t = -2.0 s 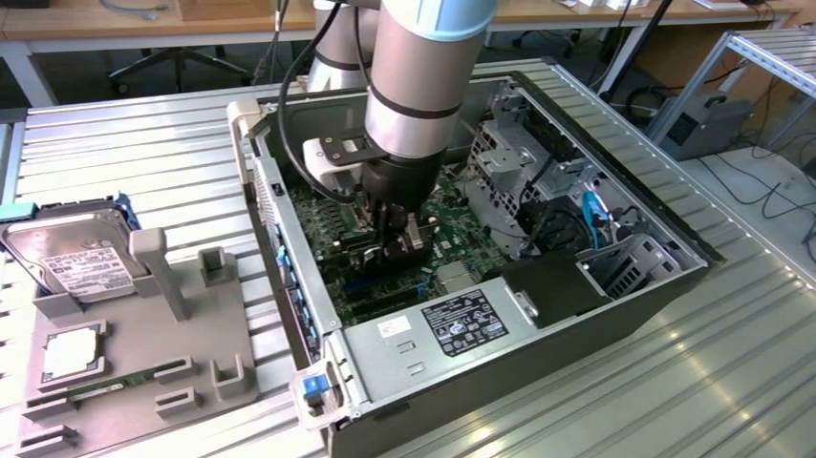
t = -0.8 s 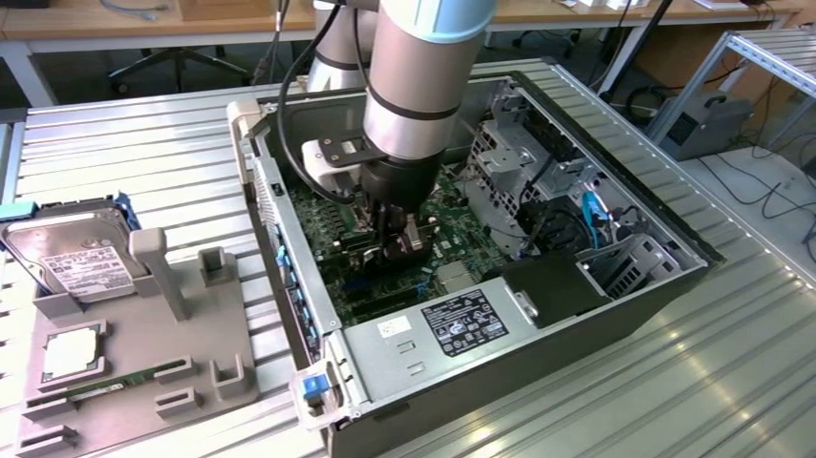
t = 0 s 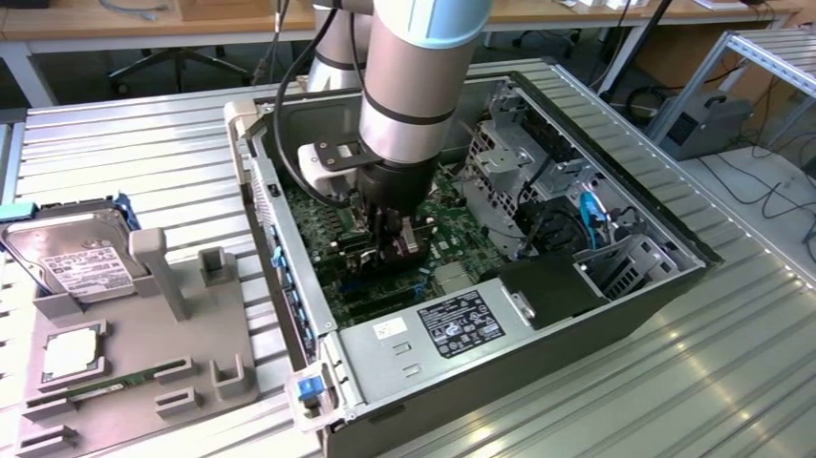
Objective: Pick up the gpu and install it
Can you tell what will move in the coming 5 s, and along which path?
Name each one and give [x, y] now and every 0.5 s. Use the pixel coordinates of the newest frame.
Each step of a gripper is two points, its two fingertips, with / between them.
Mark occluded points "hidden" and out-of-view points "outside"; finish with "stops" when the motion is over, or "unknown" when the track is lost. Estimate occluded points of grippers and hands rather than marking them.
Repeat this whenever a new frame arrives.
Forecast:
black robot gripper: [381, 265]/[379, 257] [381, 265]/[379, 257] [381, 265]/[379, 257] [381, 265]/[379, 257] [382, 267]/[377, 254] [384, 266]/[376, 248] [385, 253]/[375, 232] [387, 239]/[376, 217] [389, 224]/[377, 201] [390, 217]/[378, 195] [391, 213]/[379, 190]

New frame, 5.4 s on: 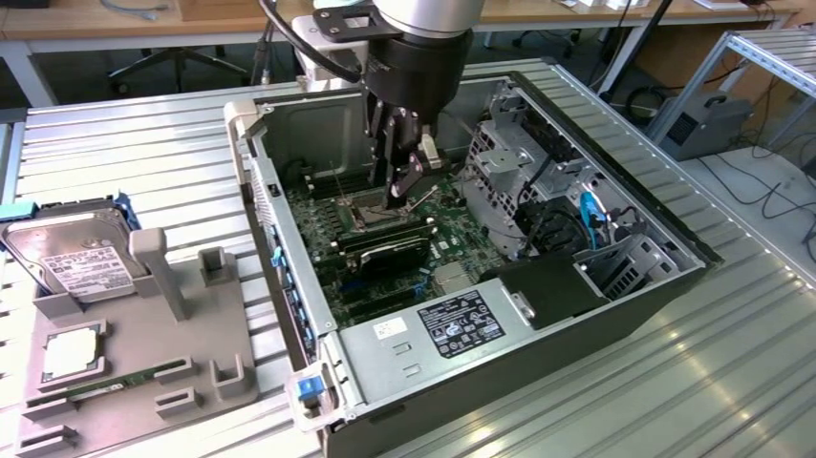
black robot gripper: [391, 209]/[380, 186] [393, 205]/[383, 186] [394, 202]/[386, 186] [395, 198]/[388, 187] [394, 199]/[390, 191] [392, 207]/[389, 202] [388, 219]/[386, 214] [384, 226]/[381, 221] [380, 231]/[378, 226] [382, 237]/[379, 231] [384, 242]/[381, 237]

